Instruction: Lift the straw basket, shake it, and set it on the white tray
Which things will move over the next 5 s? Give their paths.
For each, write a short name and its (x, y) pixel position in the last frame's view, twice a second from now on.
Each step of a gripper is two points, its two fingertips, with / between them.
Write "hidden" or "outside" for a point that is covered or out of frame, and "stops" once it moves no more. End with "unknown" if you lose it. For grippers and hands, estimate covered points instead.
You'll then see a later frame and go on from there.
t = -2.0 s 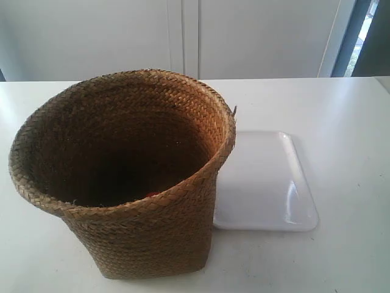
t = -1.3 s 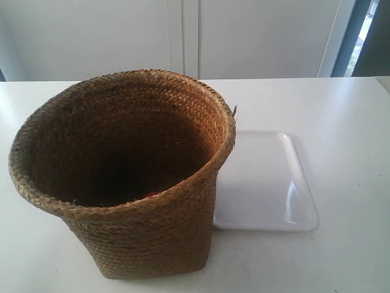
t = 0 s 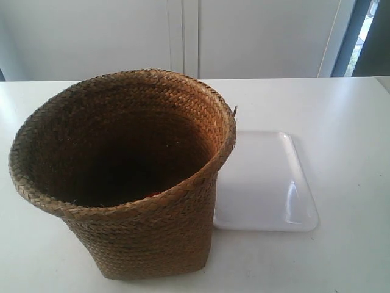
straw basket: (127, 168) (127, 168) (127, 168) (127, 168) (127, 168) (127, 168) (138, 139) (172, 83) (206, 114) (199, 112) (185, 102)
large red cylinder: hidden hidden hidden hidden hidden hidden hidden (195, 139) (202, 169) (198, 164) (191, 147)
wide red cylinder: (152, 204) (152, 204) (152, 204) (152, 204) (152, 204) (152, 204) (171, 183) (210, 131) (233, 142) (227, 136) (215, 113)
medium red cylinder: hidden hidden hidden hidden hidden hidden hidden (183, 122) (201, 132) (194, 134) (186, 119)
medium red cylinder: hidden hidden hidden hidden hidden hidden hidden (170, 121) (175, 146) (168, 138) (156, 122)
thin red cylinder: hidden hidden hidden hidden hidden hidden hidden (230, 135) (238, 167) (233, 162) (219, 140)
thin red cylinder: hidden hidden hidden hidden hidden hidden hidden (195, 121) (204, 151) hidden hidden
robot's left gripper: outside outside (14, 29)/(17, 29) (11, 46)/(56, 39) (31, 102)/(74, 93) (35, 139)/(78, 131) (52, 142)/(76, 137) (90, 38)/(100, 35) (106, 68)/(117, 68) (100, 78)/(111, 80) (101, 99)/(112, 101)
robot's right gripper: outside outside (243, 37)/(245, 37) (193, 69)/(235, 71) (194, 117)/(236, 118) (194, 145)/(234, 147) (191, 149)/(212, 153) (235, 56)/(242, 56) (289, 93)/(296, 92) (282, 107)/(289, 107) (245, 111)/(252, 110)

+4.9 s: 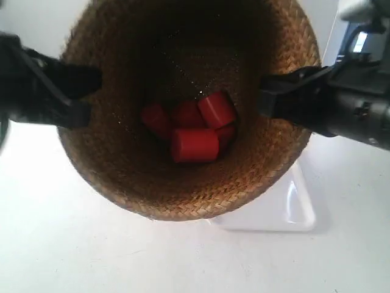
straw basket: (189, 98) (168, 119) (163, 92) (160, 126) (167, 144) (178, 120) (175, 95) (162, 118) (159, 137) (164, 104) (168, 76)
large red cylinder: (195, 145) (177, 156) (159, 138) (155, 180) (170, 184) (187, 142) (186, 130) (171, 167) (170, 186) (172, 154) (162, 119)
wide red cylinder: (217, 110) (206, 127) (202, 107) (197, 158) (205, 171) (219, 129) (218, 94) (206, 128) (204, 151) (212, 123) (220, 94)
medium red cylinder: (188, 116) (178, 133) (168, 111) (164, 152) (170, 161) (179, 122) (188, 102) (178, 136) (173, 157) (179, 128) (186, 101)
medium red cylinder: (157, 120) (154, 129) (134, 114) (131, 159) (152, 176) (173, 146) (168, 116) (150, 145) (148, 159) (157, 123) (161, 91)
thin red cylinder: (224, 137) (200, 152) (146, 159) (146, 204) (180, 211) (208, 176) (215, 138) (203, 172) (169, 193) (177, 166) (194, 145)
thin red cylinder: hidden hidden hidden hidden hidden (187, 164) (206, 125) (204, 156) (201, 183) (204, 155) (208, 126)
robot's left gripper: (91, 70)/(102, 72) (92, 82)/(102, 84) (86, 99)/(97, 103) (77, 85)/(88, 87) (85, 101)/(96, 103) (80, 86)/(91, 88) (65, 65)/(76, 69) (63, 49)/(74, 53) (57, 61)/(68, 64) (77, 75)/(88, 78) (87, 92)/(98, 95)
robot's right gripper: (257, 90)/(264, 89) (234, 96)/(241, 95) (224, 113)/(231, 112) (222, 107)/(229, 106) (234, 117)/(240, 116) (245, 116)/(251, 115) (238, 89)/(245, 87) (234, 58)/(241, 56) (225, 78)/(232, 76) (231, 94)/(238, 92) (230, 106)/(237, 105)

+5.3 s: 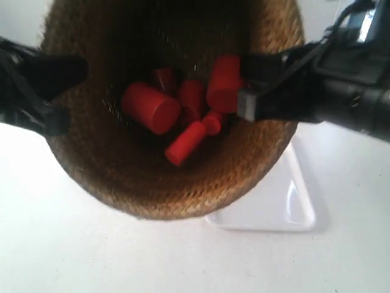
straw basket: (172, 82) (172, 95) (165, 108) (158, 122) (161, 101) (171, 60) (170, 61) (161, 90) (156, 117) (156, 119) (157, 120)
large red cylinder: (151, 108) (195, 138) (182, 156) (169, 173) (197, 152) (210, 105) (204, 109) (190, 142) (171, 168) (166, 170) (172, 179)
wide red cylinder: (225, 84) (219, 92) (182, 118) (145, 145) (158, 154) (167, 109) (162, 109) (156, 129) (144, 146) (141, 148) (151, 153)
medium red cylinder: (192, 98) (183, 96) (180, 118) (177, 140) (177, 126) (176, 81) (183, 83) (186, 112) (185, 138) (185, 136) (186, 131)
medium red cylinder: (165, 82) (186, 60) (198, 102) (210, 144) (211, 123) (214, 73) (214, 81) (214, 110) (211, 139) (210, 151) (211, 154)
thin red cylinder: (186, 143) (165, 123) hidden hidden (148, 130) (146, 80) (145, 82) (152, 103) (160, 130) hidden hidden
thin red cylinder: (214, 121) (215, 112) (206, 140) (197, 168) hidden hidden (191, 95) (200, 128) (197, 167) hidden hidden
robot's left gripper: (76, 59)/(88, 63) (87, 63)/(98, 66) (85, 85)/(96, 89) (79, 79)/(90, 84) (66, 77)/(77, 82) (42, 28)/(54, 31) (76, 53)/(87, 55) (40, 30)/(52, 33) (54, 31)/(66, 33) (69, 47)/(80, 49) (75, 66)/(86, 68)
robot's right gripper: (236, 72)/(243, 70) (229, 78)/(236, 76) (221, 104)/(228, 103) (220, 95)/(227, 93) (224, 98)/(231, 96) (245, 54)/(252, 53) (240, 71)/(247, 69) (232, 64)/(239, 62) (237, 44)/(245, 41) (233, 69)/(240, 67) (223, 103)/(230, 101)

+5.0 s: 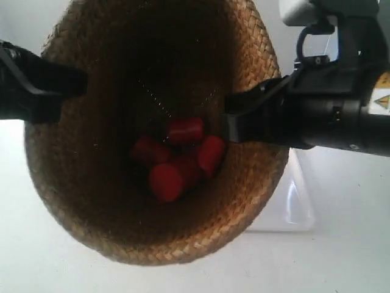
straw basket: (157, 120) (160, 118) (158, 114) (159, 101) (171, 90) (188, 94) (215, 94) (247, 102) (263, 108) (263, 118) (262, 122)
large red cylinder: (172, 179) (179, 169) (172, 165) (169, 149) (159, 129) (171, 138) (191, 150) (215, 168) (232, 174) (230, 182) hidden
wide red cylinder: (151, 153) (162, 136) (150, 134) (169, 107) (170, 103) (187, 112) (206, 129) (228, 158) (245, 170) (244, 172) hidden
medium red cylinder: (186, 131) (202, 117) (194, 135) (193, 123) (200, 111) (214, 124) (233, 142) (255, 166) (270, 172) (267, 177) hidden
medium red cylinder: (211, 154) (211, 144) (206, 152) (219, 128) (212, 136) (212, 153) (226, 165) (247, 181) hidden hidden hidden
thin red cylinder: hidden (198, 143) (221, 143) hidden (218, 99) (231, 115) (250, 139) (271, 166) (289, 170) (286, 178) hidden
robot's left gripper: (75, 66)/(86, 68) (60, 73)/(71, 76) (42, 32)/(54, 35) (49, 71)/(61, 74) (50, 42)/(62, 46) (86, 69)/(97, 71) (100, 70)/(112, 70) (161, 78)/(172, 76) (177, 95)/(188, 94) (181, 105)/(191, 104) (175, 103)/(201, 100)
robot's right gripper: (223, 103)/(230, 101) (231, 102)/(238, 99) (243, 47)/(251, 45) (236, 98)/(243, 96) (244, 53)/(252, 52) (264, 71)/(272, 70) (286, 84)/(294, 83) (319, 84)/(327, 83) (318, 103)/(325, 103) (315, 113)/(321, 113) (290, 107)/(335, 104)

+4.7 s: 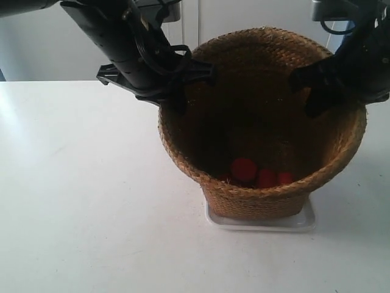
straw basket: (262, 121) (261, 122) (265, 123) (269, 125) stops
robot's left gripper: (181, 104)/(192, 103) (165, 104)/(210, 99) (138, 65)/(188, 64) (115, 19)/(123, 20) (87, 30)/(90, 31) (49, 59)/(52, 60) (15, 100)/(18, 101) outside outside outside outside
robot's right gripper: (303, 115)/(330, 113) (292, 96)/(337, 92) (309, 40)/(360, 36) (359, 8)/(385, 7) outside outside outside stops

